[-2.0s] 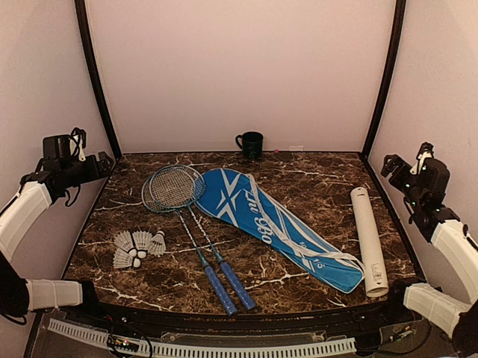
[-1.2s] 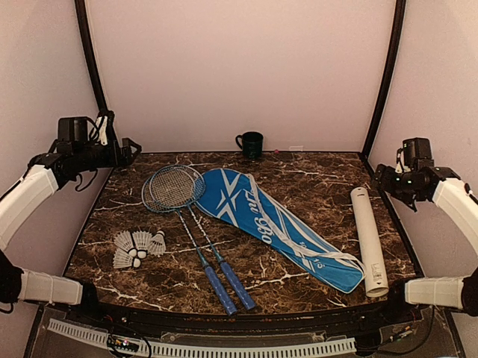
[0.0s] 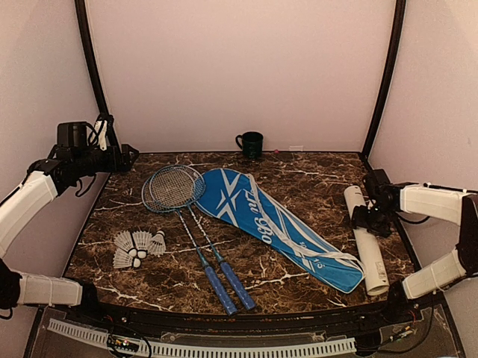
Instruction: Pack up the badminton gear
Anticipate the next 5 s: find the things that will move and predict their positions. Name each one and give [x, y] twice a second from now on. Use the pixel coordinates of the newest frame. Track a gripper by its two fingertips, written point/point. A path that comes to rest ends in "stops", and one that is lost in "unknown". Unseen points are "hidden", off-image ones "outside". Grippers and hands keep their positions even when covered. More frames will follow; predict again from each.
white shuttlecock tube: [366, 239] [366, 238] [364, 234] [359, 228] [357, 230] [359, 228] [368, 215] [372, 190] [350, 182] [304, 184] [265, 202]
clear plastic tube cap: [352, 189] [353, 188] [353, 183] [351, 176] [350, 180] [356, 176] [372, 157] [376, 126] [345, 113] [280, 114] [216, 147]
robot's left gripper: [114, 153]/[139, 154] [115, 155]/[140, 155] [115, 156]/[140, 156] [116, 157]/[141, 157] [116, 157]/[141, 157] [117, 157]/[141, 157] [117, 157]/[141, 157] [117, 157]/[142, 157] [121, 157]/[145, 158] [160, 151]/[175, 157] [170, 148]/[180, 155]
robot's right gripper: [354, 225]/[376, 232] [352, 227]/[374, 233] [350, 224]/[370, 230] [347, 213]/[365, 219] [343, 218]/[363, 225] [348, 218]/[364, 223] [363, 200]/[378, 207] [366, 173]/[381, 180] [340, 168]/[354, 173] [292, 175]/[305, 172] [248, 203]/[261, 191]

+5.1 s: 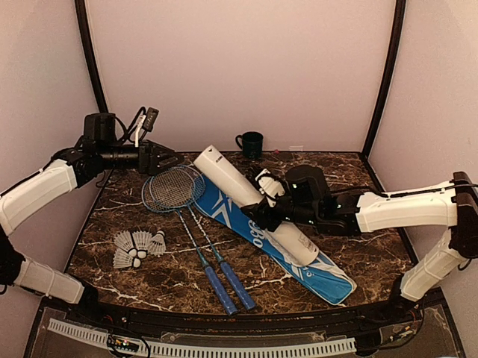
white shuttlecock tube: [257, 206] [251, 214] [248, 221] [245, 225] [244, 227] [250, 234] [251, 234] [253, 235] stops
clear plastic tube cap: [203, 154] [191, 168] [186, 180] [181, 188] [179, 189] [184, 195] [186, 195] [189, 199] stops
robot's left gripper: [174, 153]/[183, 159] [185, 169]/[188, 167] [187, 178]/[193, 172] [190, 191]/[196, 185] [190, 193]/[196, 187] [197, 196]/[202, 192] [198, 196]/[203, 192] [192, 190]/[201, 187] [178, 177]/[186, 180] [189, 193]/[192, 194] [192, 197]/[194, 197]
robot's right gripper: [243, 210]/[255, 196] [236, 220]/[248, 204] [234, 226]/[245, 209] [230, 230]/[241, 212] [225, 236]/[244, 207] [207, 223]/[225, 194] [208, 225]/[221, 202] [212, 226]/[223, 205] [215, 228]/[227, 207] stops

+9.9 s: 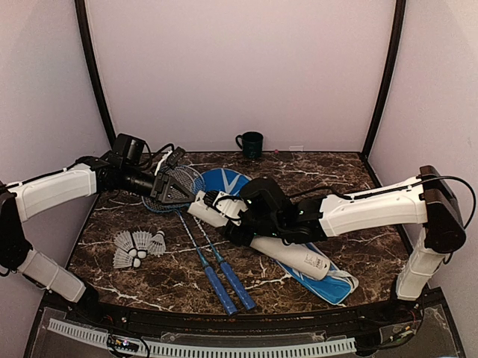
clear plastic tube cap: [194, 201] [194, 202] [193, 203] [194, 204] [195, 206] [194, 205] [192, 207] [188, 208] [176, 208] [151, 210] [139, 217]
robot's left gripper: [193, 200]/[194, 199] [194, 200]/[194, 199] [194, 200]/[194, 200] [194, 201]/[194, 200] [194, 202]/[194, 202] [192, 201]/[192, 201] [189, 198]/[189, 198] [187, 202]/[187, 202] [174, 200]/[175, 200] [152, 202]/[153, 202] [142, 210]/[143, 211]

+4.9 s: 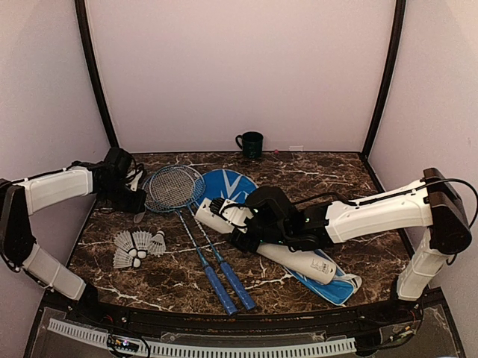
white shuttlecock: [157, 244] [157, 244] [157, 244] [157, 244] [157, 244] [157, 244] [157, 244] [157, 244] [158, 245] [163, 243] [167, 228]
robot's left gripper: [143, 209]/[144, 209] [141, 217]/[143, 217] [137, 216]/[147, 218] [151, 205]/[162, 213] [153, 222]/[162, 235] [154, 231]/[160, 244] [152, 232]/[159, 246] [153, 235]/[158, 245] [155, 240]/[158, 247] [157, 238]/[157, 239] [158, 219]/[158, 220]

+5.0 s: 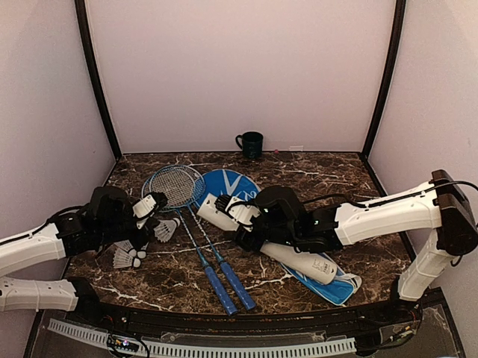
white shuttlecock: [167, 229] [172, 207] [172, 191] [178, 182] [183, 183] [186, 190] [190, 195] [193, 200] hidden hidden hidden
robot's left gripper: [158, 222]/[158, 223] [161, 200]/[162, 201] [165, 185]/[165, 185] [166, 180]/[166, 180] [169, 185]/[169, 184] [172, 192]/[172, 191] [175, 195]/[175, 195] [183, 204]/[182, 203] [198, 210]/[198, 210] [205, 219]/[205, 219] [207, 222]/[207, 220]
robot's right gripper: [226, 233]/[237, 212] [226, 233]/[238, 212] [226, 233]/[238, 211] [228, 229]/[241, 207] [229, 231]/[242, 209] [230, 230]/[244, 207] [226, 233]/[239, 208] [223, 237]/[236, 211] [221, 242]/[233, 216] stops

